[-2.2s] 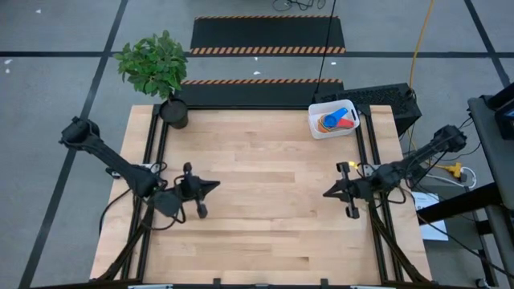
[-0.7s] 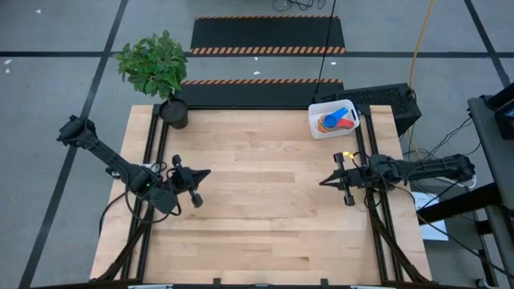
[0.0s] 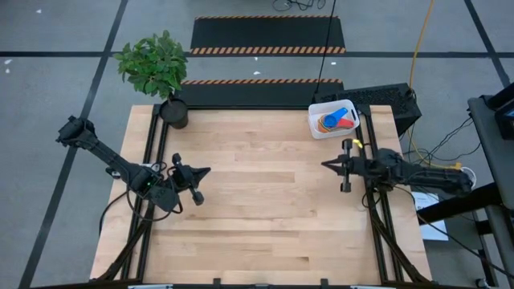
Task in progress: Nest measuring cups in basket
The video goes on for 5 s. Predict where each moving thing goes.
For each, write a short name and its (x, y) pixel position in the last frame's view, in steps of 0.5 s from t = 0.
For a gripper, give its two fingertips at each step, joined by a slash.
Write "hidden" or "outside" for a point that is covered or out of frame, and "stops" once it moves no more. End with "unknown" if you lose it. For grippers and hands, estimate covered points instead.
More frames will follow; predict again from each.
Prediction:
robot's left gripper: (211, 169)/(211, 169) (211, 169)/(211, 169) (211, 168)/(211, 168) (211, 164)/(211, 164) (212, 169)/(212, 169) (213, 180)/(214, 180) (215, 185)/(215, 185) (216, 179)/(216, 179) (209, 177)/(209, 177) (202, 178)/(202, 178) (201, 174)/(201, 174)

